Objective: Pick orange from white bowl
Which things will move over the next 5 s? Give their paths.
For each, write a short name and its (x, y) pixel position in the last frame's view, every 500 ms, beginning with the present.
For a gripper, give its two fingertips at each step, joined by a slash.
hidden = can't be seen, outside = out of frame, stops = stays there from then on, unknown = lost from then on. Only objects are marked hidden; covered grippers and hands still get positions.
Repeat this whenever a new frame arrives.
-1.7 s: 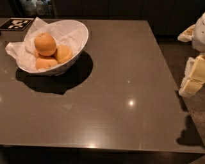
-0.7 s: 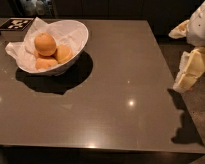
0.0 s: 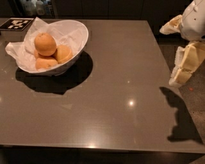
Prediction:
robot gripper: (173, 84)/(161, 31) (159, 81)/(150, 29) (144, 77)/(140, 27) (130, 76)/(128, 26) (113, 75)/(110, 27) (101, 74)/(97, 27) (90, 68)/(92, 22) (75, 59)/(84, 16) (67, 56)/(79, 14) (59, 56)/(71, 14) (49, 55)/(59, 14)

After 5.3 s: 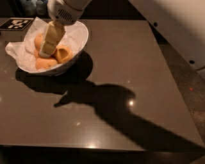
robot gripper: (44, 55)/(53, 13) (41, 54)/(53, 15) (36, 51)/(50, 17) (35, 52)/(49, 20) (35, 54)/(48, 24) (34, 56)/(47, 25) (34, 57)/(47, 27) (34, 58)/(46, 30) (37, 55)/(44, 35) (37, 53)/(43, 35) (36, 53)/(42, 35)

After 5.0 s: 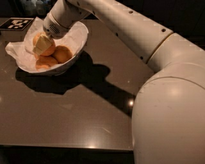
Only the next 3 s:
orange: (44, 44) (42, 43) (42, 43) (42, 41) (42, 38) (46, 39) (49, 40)
robot gripper: (36, 53)/(42, 35) (34, 52)/(40, 33) (33, 52)/(40, 33) (33, 51)/(40, 30) (32, 50)/(39, 28) (34, 52)/(43, 28) (36, 53)/(46, 28)

